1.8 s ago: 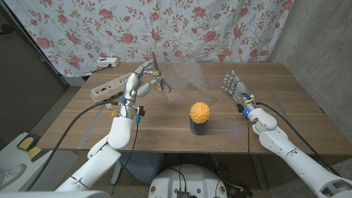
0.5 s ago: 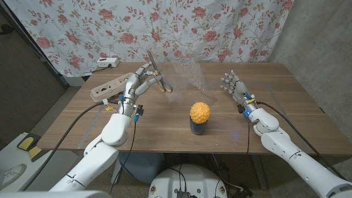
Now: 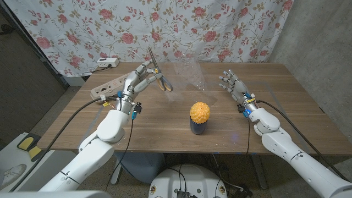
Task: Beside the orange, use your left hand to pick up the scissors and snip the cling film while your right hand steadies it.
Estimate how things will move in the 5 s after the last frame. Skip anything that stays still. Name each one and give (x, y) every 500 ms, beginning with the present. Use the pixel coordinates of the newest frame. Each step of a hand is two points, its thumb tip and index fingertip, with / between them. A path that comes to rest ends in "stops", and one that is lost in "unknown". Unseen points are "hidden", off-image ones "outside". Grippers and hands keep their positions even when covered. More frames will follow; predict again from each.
grey and yellow scissors: (159, 74) (158, 71) (159, 69) (160, 67) (162, 67) (164, 67) (166, 67) (167, 67) (168, 67) stops
left robot hand: (162, 75)/(151, 61) (160, 71)/(149, 60) (161, 69)/(150, 58) (161, 66)/(152, 57) (163, 66)/(155, 57) (165, 66)/(158, 56) (166, 66)/(161, 56) (168, 67)/(164, 55) (169, 67)/(167, 55) stops
right robot hand: (229, 70)/(224, 72) (224, 70)/(219, 76) (220, 69)/(215, 76) (217, 68)/(211, 76) (213, 68)/(208, 77) (210, 69)/(205, 79) (206, 70)/(202, 78) (201, 71)/(199, 77) (196, 72)/(197, 75) (191, 73)/(193, 76) (187, 76)/(191, 79)

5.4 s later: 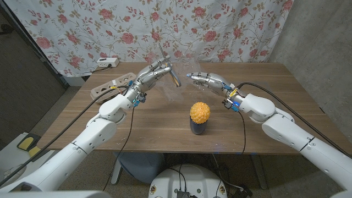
grey and yellow scissors: (171, 69) (173, 69) (174, 70) (174, 71) (175, 71) (175, 72) (176, 72) stops
left robot hand: (171, 68)/(169, 56) (172, 69)/(171, 57) (173, 69)/(172, 57) (174, 70)/(173, 59) (174, 71)/(174, 59) (175, 71)/(175, 60) (176, 72)/(175, 60) stops
right robot hand: (186, 75)/(190, 78) (184, 77)/(189, 80) (182, 79)/(187, 82) (181, 80)/(186, 84) (181, 81)/(184, 86) (179, 82)/(183, 88) (176, 84)/(180, 89) (174, 85)/(179, 90) stops

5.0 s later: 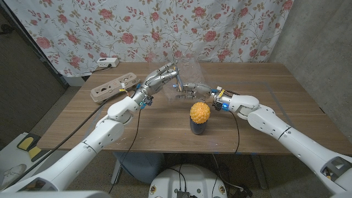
grey and yellow scissors: (178, 73) (179, 72) (182, 71) (184, 71) (186, 72) (188, 72) (189, 72) (191, 72) (192, 72) stops
left robot hand: (178, 73)/(177, 62) (180, 72)/(178, 61) (181, 71)/(179, 60) (183, 71)/(181, 60) (186, 72)/(183, 60) (187, 72)/(185, 60) (188, 72)/(186, 60) (190, 72)/(187, 60) (192, 73)/(189, 61) (193, 73)/(191, 60) (194, 73)/(192, 60)
right robot hand: (173, 86)/(178, 91) (174, 86)/(179, 90) (178, 86)/(181, 90) (179, 86)/(183, 89) (180, 86)/(184, 90) (182, 86)/(185, 90) (183, 86)/(186, 89) stops

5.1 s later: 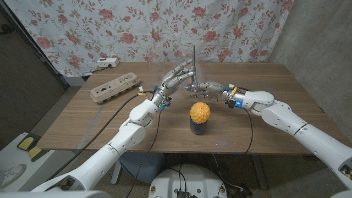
grey and yellow scissors: (195, 73) (195, 73) (195, 73) (194, 73) (193, 73) (193, 73) (192, 74) (192, 74) (195, 72) (199, 69) (203, 64)
left robot hand: (194, 73)/(193, 60) (195, 73)/(194, 60) (195, 73)/(193, 61) (194, 74)/(192, 61) (193, 74)/(191, 61) (193, 74)/(190, 62) (191, 75)/(189, 62) (188, 72)/(185, 62) (185, 67)/(182, 60) (182, 65)/(178, 59) (176, 64)/(172, 58)
right robot hand: (185, 87)/(187, 90) (185, 87)/(186, 91) (184, 85)/(184, 91) (185, 85)/(185, 92) (185, 86)/(186, 94) (185, 86)/(187, 95) (185, 87)/(190, 95) (185, 87)/(190, 94) (186, 86)/(192, 93) (190, 82)/(195, 89) (194, 78)/(198, 85)

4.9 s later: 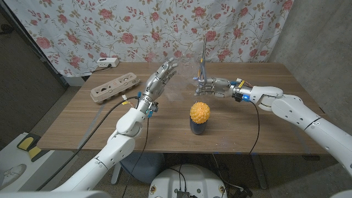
grey and yellow scissors: (202, 65) (204, 61) (205, 64) (203, 74) (202, 83) (199, 83) (200, 77) (204, 71) (209, 70) (212, 69) (213, 69)
left robot hand: (177, 64)/(173, 58) (172, 65)/(168, 58) (168, 67)/(165, 60) (166, 70)/(162, 63) (164, 73)/(159, 67) (161, 74)/(157, 68) (158, 74)/(153, 68) (157, 74)/(152, 68) (158, 73)/(153, 67) (159, 73)/(155, 67) (161, 73)/(156, 67)
right robot hand: (194, 79)/(197, 85) (194, 76)/(199, 83) (194, 77)/(200, 84) (192, 83)/(199, 88) (191, 88)/(198, 93) (188, 87)/(196, 92) (189, 82)/(196, 87) (193, 75)/(198, 82) (202, 73)/(201, 82) (209, 71)/(206, 82) (213, 70)/(212, 81)

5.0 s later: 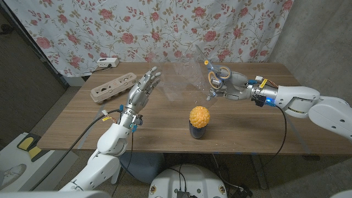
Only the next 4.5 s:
grey and yellow scissors: (213, 69) (217, 72) (220, 74) (221, 76) (223, 77) (221, 78) (218, 77) (215, 76) (212, 77) (213, 79)
left robot hand: (161, 73)/(156, 67) (157, 74)/(152, 68) (153, 74)/(149, 69) (151, 76)/(146, 70) (150, 79)/(145, 73) (147, 81)/(142, 75) (146, 80)/(141, 75) (146, 80)/(143, 74) (149, 81)/(148, 70) (153, 79)/(147, 64)
right robot hand: (213, 70)/(212, 81) (215, 70)/(216, 82) (217, 70)/(219, 83) (219, 70)/(221, 85) (221, 66)/(220, 87) (220, 64)/(218, 90) (216, 63)/(216, 90) (212, 62)/(213, 89) (210, 63)/(211, 90) (210, 65)/(212, 92)

